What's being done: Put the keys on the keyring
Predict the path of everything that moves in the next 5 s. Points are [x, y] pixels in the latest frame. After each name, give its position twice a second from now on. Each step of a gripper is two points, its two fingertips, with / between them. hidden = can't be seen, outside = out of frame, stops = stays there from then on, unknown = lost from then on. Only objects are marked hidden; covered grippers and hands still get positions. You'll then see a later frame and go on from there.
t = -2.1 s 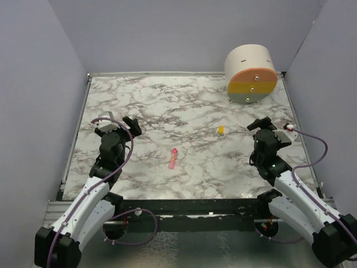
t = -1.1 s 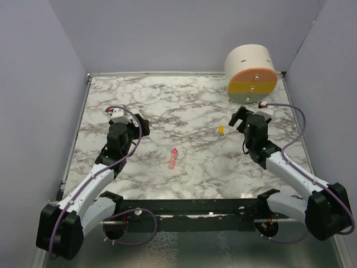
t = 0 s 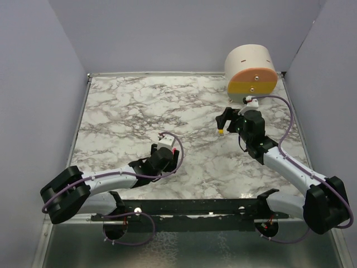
pink strap keyring: [173, 158] hidden hidden [173, 159] [173, 159] hidden hidden hidden hidden hidden [185, 132]
robot's left gripper: [164, 157]/[176, 161] [166, 157]/[177, 160] [169, 159]/[175, 161] [175, 150]/[178, 151] [168, 151]/[180, 156] [168, 155]/[178, 159] [169, 156]/[178, 160] [171, 158]/[175, 159] [178, 146]/[181, 147] [181, 139]/[184, 140] [184, 135]/[186, 137]
robot's right gripper: [217, 117]/[233, 118] [217, 117]/[233, 118] [217, 117]/[233, 118] [217, 117]/[233, 118] [216, 117]/[232, 118] [216, 117]/[232, 118] [216, 117]/[232, 118] [216, 117]/[232, 118] [216, 117]/[232, 118] [212, 119]/[226, 117] [203, 124]/[213, 119]

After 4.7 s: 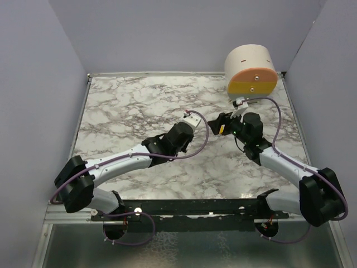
pink strap keyring: hidden [185, 132] [192, 131] [196, 134] [194, 139] [191, 141] [190, 142] [189, 142] hidden hidden hidden
robot's left gripper: [183, 137]/[186, 139] [183, 134]/[185, 135] [191, 133]/[193, 134] [194, 133]/[196, 134] [190, 140]/[191, 142] [189, 139]/[191, 141] [181, 134]/[189, 142] [166, 121]/[179, 126] [155, 121]/[175, 126] [154, 122]/[174, 126] [140, 120]/[161, 121]
robot's right gripper: [208, 122]/[219, 119] [203, 125]/[213, 120] [211, 119]/[223, 117] [219, 116]/[232, 117] [221, 115]/[234, 116] [221, 115]/[234, 117] [220, 116]/[233, 117] [201, 122]/[212, 119] [177, 148]/[188, 142] [177, 160]/[188, 153] [171, 153]/[182, 147]

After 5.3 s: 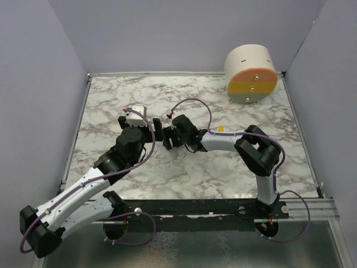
robot's right gripper: [163, 144]/[174, 139] [161, 135]/[172, 129] [171, 135]/[181, 126] [174, 137]/[180, 130] [173, 138]/[178, 132] [174, 136]/[177, 133] [173, 118]/[177, 115] [173, 129]/[180, 123] [172, 138]/[179, 132] [173, 138]/[178, 134] [175, 135]/[176, 134]

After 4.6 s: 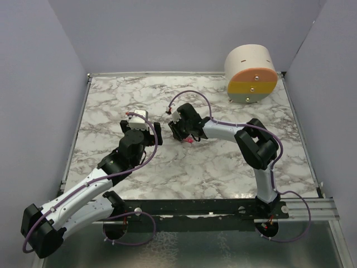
pink strap keyring: [185, 138] [182, 134] [183, 121] [186, 115] stops
robot's left gripper: [139, 126]/[160, 127] [140, 125]/[161, 127] [152, 125]/[171, 129] [168, 125]/[182, 131] [177, 126]/[189, 133] [182, 124]/[193, 131] [182, 124]/[191, 131] [181, 123]/[190, 130] [180, 123]/[188, 129] stops
robot's right gripper: [173, 138]/[177, 134] [175, 133]/[177, 131] [179, 114]/[181, 112] [184, 105]/[186, 104] [185, 107]/[186, 106] [184, 107]/[186, 106] [184, 110]/[185, 110] [183, 107]/[184, 107] stops

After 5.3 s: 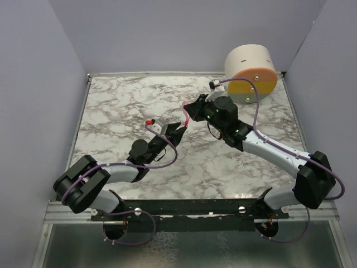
pink strap keyring: [185, 114] [187, 113] [188, 117] [188, 124] [188, 131] [189, 130] [190, 132] [187, 131] [187, 132] [186, 133] [183, 132]
robot's left gripper: [182, 123]/[186, 126] [185, 123]/[185, 123] [188, 117]/[188, 117] [185, 118]/[186, 118] [184, 118]/[184, 118] [186, 118]/[186, 118] [188, 121]/[188, 121] [188, 121]/[188, 121] [187, 122]/[187, 122] stops
robot's right gripper: [185, 106]/[186, 106] [185, 106]/[187, 106] [186, 103]/[195, 102] [203, 105]/[214, 105] [206, 117]/[216, 116] [212, 120]/[220, 120] [218, 128]/[225, 129] [218, 130]/[225, 130] [219, 133]/[229, 134] [212, 133]/[221, 134] [205, 128]/[213, 129]

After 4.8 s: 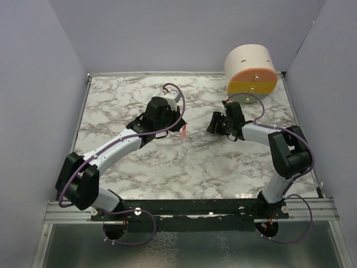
key with yellow tag: hidden hidden hidden hidden hidden hidden hidden [212, 125] [202, 129] [189, 134] [186, 135]
robot's right gripper: [207, 130]/[216, 131] [206, 126]/[214, 127] [210, 126]/[217, 126] [211, 126]/[216, 126] [211, 126]/[215, 126] [212, 127]/[215, 127] [214, 127]/[215, 127] [214, 120]/[215, 120] [199, 126]/[200, 125] [191, 130]/[192, 130] [188, 130]/[189, 130]

